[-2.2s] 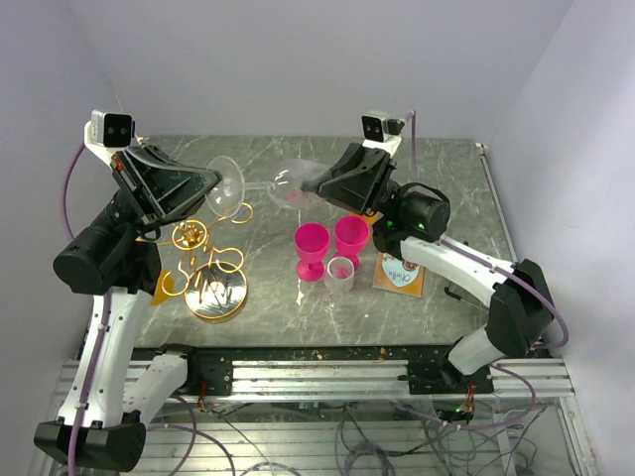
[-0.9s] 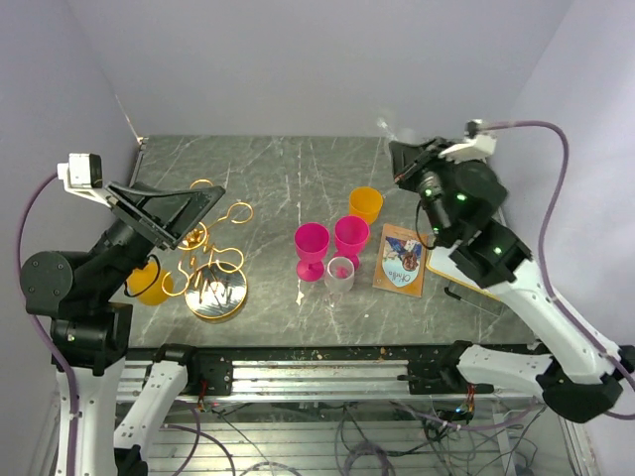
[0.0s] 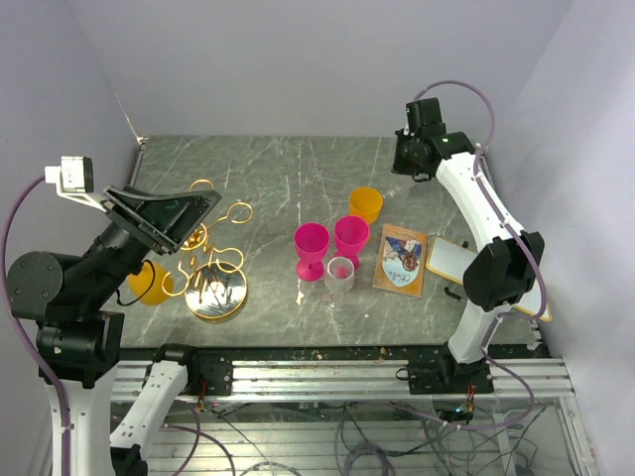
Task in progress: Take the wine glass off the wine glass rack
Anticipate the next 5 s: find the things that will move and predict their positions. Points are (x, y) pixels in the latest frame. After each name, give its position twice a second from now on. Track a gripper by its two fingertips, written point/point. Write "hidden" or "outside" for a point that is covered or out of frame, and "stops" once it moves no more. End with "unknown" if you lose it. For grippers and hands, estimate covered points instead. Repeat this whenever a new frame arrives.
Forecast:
clear wine glass: (406, 178) (396, 182) stops
orange plastic wine glass: (145, 275) (145, 275) (145, 275) (145, 275) (145, 275) (145, 275) (144, 275) (141, 278) (138, 283) (134, 289) (134, 295)
robot's left gripper: (214, 191)/(217, 190) (213, 193)/(218, 193) (206, 200)/(216, 197) (171, 219)/(189, 205) (131, 267)/(140, 236) (125, 284)/(128, 253) (129, 278)/(129, 250) (124, 265)/(123, 256) (122, 265)/(122, 257) (119, 267)/(119, 261) (120, 269)/(120, 265)
robot's right gripper: (395, 171)/(397, 171) (384, 188)/(386, 188) (382, 187)/(387, 187) (379, 175)/(398, 176) (383, 160)/(412, 161) (385, 163)/(414, 163) (381, 164)/(410, 163) (380, 165)/(409, 163) (380, 164)/(409, 163) stops

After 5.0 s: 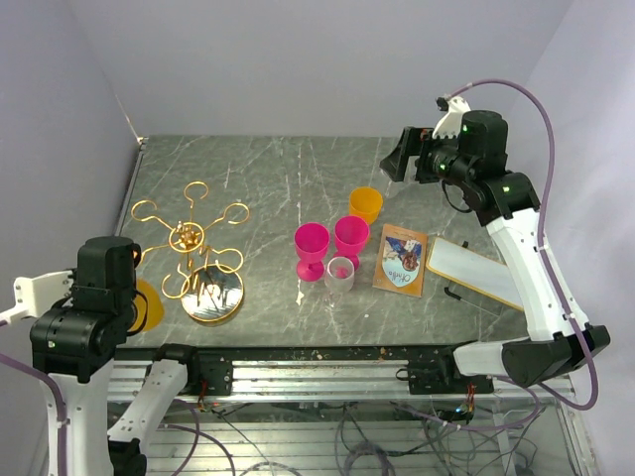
orange plastic wine glass: (134, 294) (133, 297) (137, 284) (145, 269) (139, 257) (123, 230) (122, 178) (168, 132) (227, 147) (252, 185) (257, 195)
robot's left gripper: (120, 269)/(120, 265) (120, 263)/(120, 263) (122, 249)/(122, 249) (133, 234)/(133, 234) (127, 226)/(127, 226) (95, 216)/(95, 216) (72, 181)/(72, 181) (153, 133)/(153, 133) (199, 175)/(199, 175) (195, 213)/(195, 213) (196, 218)/(196, 218)
robot's right gripper: (381, 163)/(413, 161) (381, 163)/(413, 161) (381, 163)/(414, 161) (384, 162)/(418, 159) (385, 162)/(419, 159) (385, 162)/(419, 159) (381, 163)/(413, 159) (357, 172)/(356, 170) (337, 180)/(313, 164) (321, 183)/(297, 170) (314, 189)/(311, 187)

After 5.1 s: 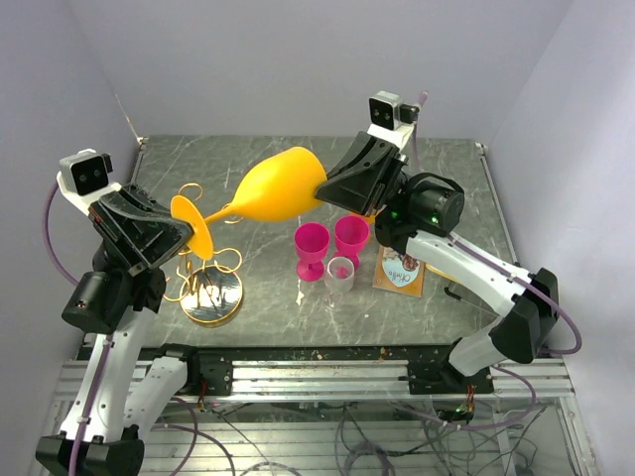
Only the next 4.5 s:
orange plastic wine glass: (257, 196) (295, 178) (302, 148) (320, 178) (321, 195) (322, 210) stops
robot's left gripper: (196, 219)/(196, 219) (223, 210)/(196, 240) (202, 202)/(205, 223) (194, 206)/(209, 223) (192, 208)/(211, 223) (193, 209)/(211, 224) (193, 209)/(211, 223) (186, 210)/(206, 216) (139, 211)/(168, 206) (88, 209)/(125, 204)
robot's right gripper: (314, 189)/(312, 188) (359, 176)/(357, 175) (308, 146)/(309, 146) (308, 177)/(309, 177) (304, 201)/(305, 200) (309, 209)/(310, 208) (306, 210)/(313, 206) (303, 186)/(337, 172) (410, 169)/(453, 155) (478, 187)/(515, 173)

